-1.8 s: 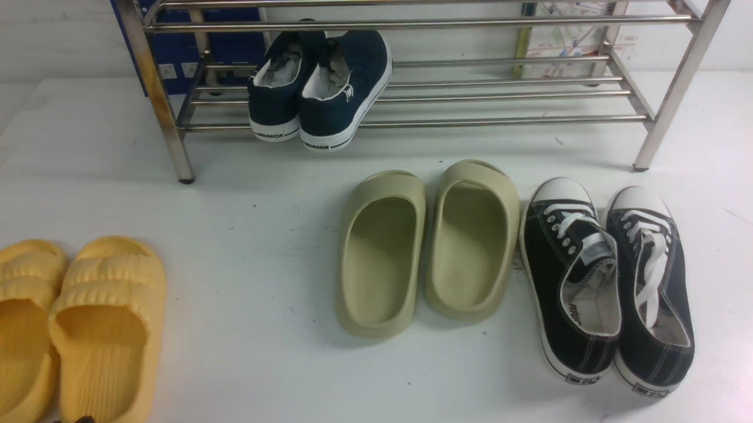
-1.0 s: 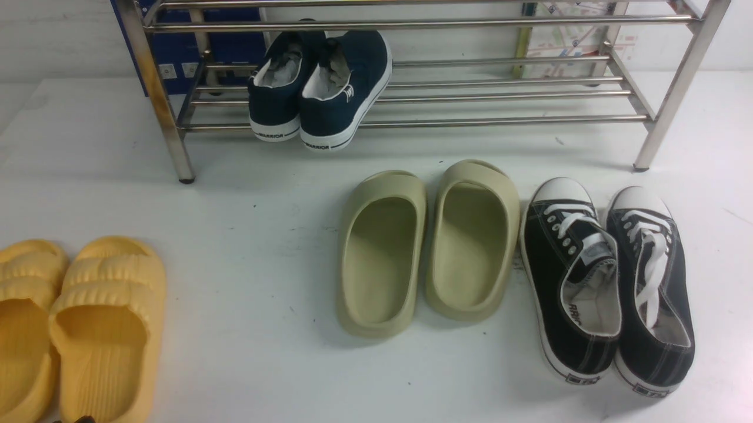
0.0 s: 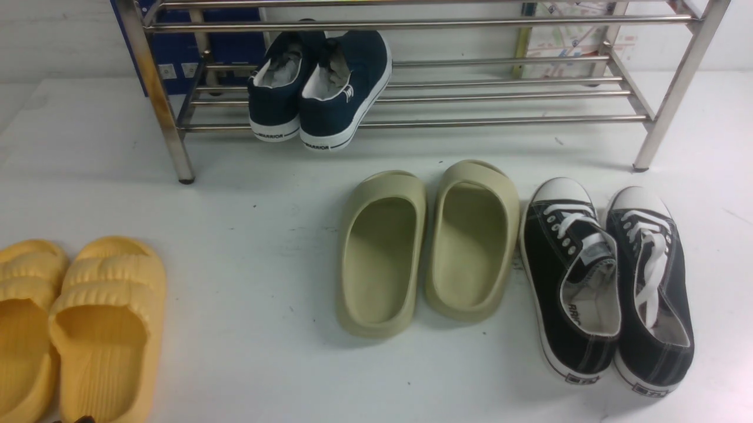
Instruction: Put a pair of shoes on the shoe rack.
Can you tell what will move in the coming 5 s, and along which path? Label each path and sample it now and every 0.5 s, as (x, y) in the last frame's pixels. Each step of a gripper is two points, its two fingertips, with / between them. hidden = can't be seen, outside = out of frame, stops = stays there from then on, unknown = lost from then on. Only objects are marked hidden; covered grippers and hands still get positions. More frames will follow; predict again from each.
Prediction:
black canvas sneaker: (571, 280) (571, 280) (571, 280) (571, 280) (571, 280) (571, 280) (568, 253) (563, 188) (510, 135) (493, 115) (500, 102)
olive green slipper: (472, 240) (472, 240) (472, 240) (472, 240) (472, 240) (472, 240) (471, 240) (471, 240) (470, 237) (468, 220) (467, 216)
robot's right gripper: outside outside (621, 275)/(651, 275) (588, 294)/(626, 297) (580, 300)/(617, 304) (589, 299)/(625, 301) (604, 300)/(605, 300) (607, 205)/(608, 205) (540, 151)/(542, 151) (526, 124)/(528, 125) (534, 121)/(536, 121)

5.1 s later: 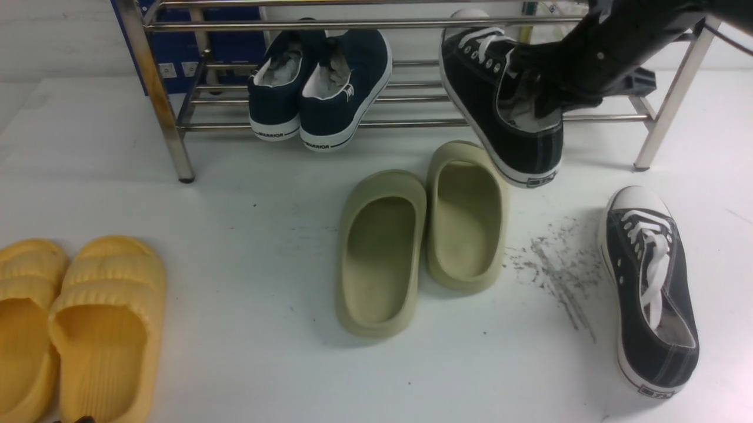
black canvas sneaker: (649, 291) (649, 291) (649, 291) (649, 291) (649, 291) (649, 291) (649, 291) (649, 291) (649, 291) (649, 291) (665, 243)
robot's right gripper: (541, 107)/(543, 107) (562, 92)/(564, 92) (536, 110)/(540, 111) (526, 88)/(547, 94) (576, 131)/(584, 131) (533, 163)/(533, 163) (525, 131)/(526, 131) (531, 119)/(536, 120) (646, 220)/(678, 219) (618, 334)/(647, 333) (651, 304)/(653, 303)

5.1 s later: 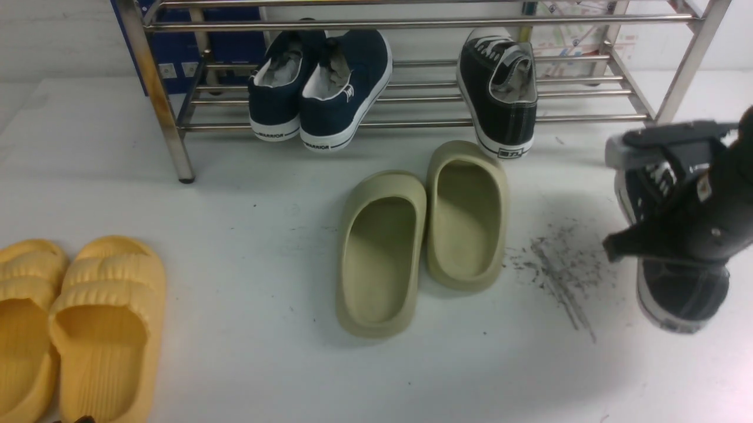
black canvas sneaker: (669, 230) (637, 160) (623, 133) (633, 120) (661, 187) (599, 143) (589, 124) (580, 105) (573, 92) (569, 89) (566, 88)
robot's right gripper: (650, 265)/(652, 265) (601, 178)/(603, 177) (592, 192)/(594, 191) (621, 141)/(623, 141) (647, 212)/(650, 212) (588, 173)/(590, 172) (573, 147)/(575, 147) (565, 135)/(567, 134) (558, 116)/(560, 115) (549, 121)/(552, 120) (547, 96)/(570, 90)

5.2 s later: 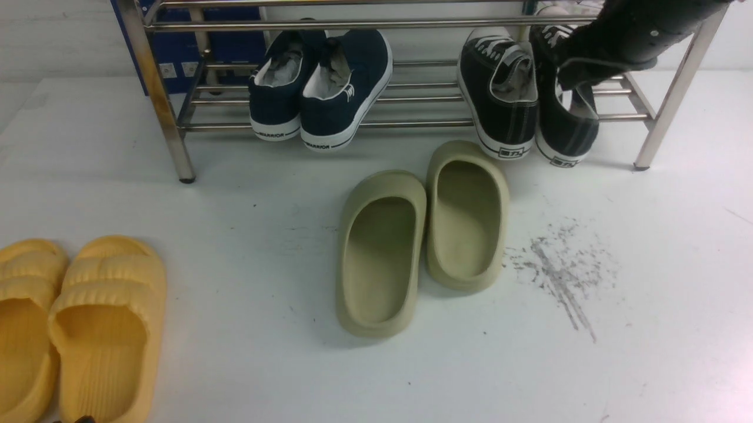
black canvas sneaker: (565, 87) (561, 92) (567, 97) (572, 102) (576, 103) (572, 93) (570, 94) (569, 95) (567, 96) (563, 93) (557, 87)
robot's right gripper: (563, 83)/(589, 78) (611, 148)/(626, 147) (581, 116)/(612, 123) (572, 130)/(586, 133) (609, 131)/(611, 131) (608, 102)/(610, 102) (600, 123)/(601, 124) (597, 94)/(615, 102) (632, 114)/(643, 114) (593, 137)/(593, 137) (571, 116)/(571, 116)

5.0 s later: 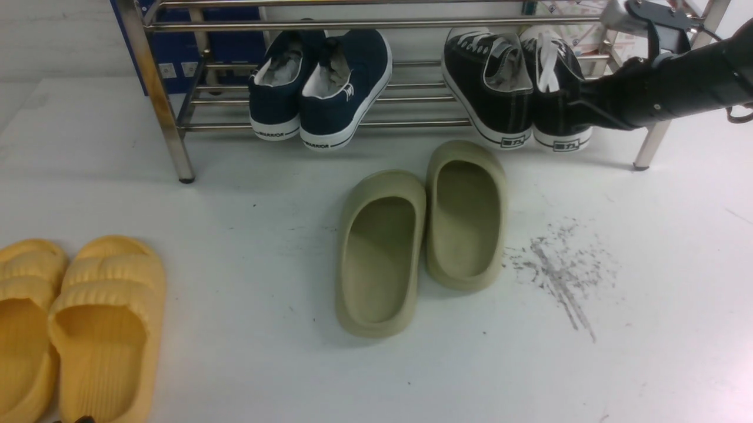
robot's right gripper: (571, 116)/(571, 116) (578, 119)/(579, 119) (576, 123)/(581, 123) (723, 158)/(733, 158) outside outside outside outside outside outside outside

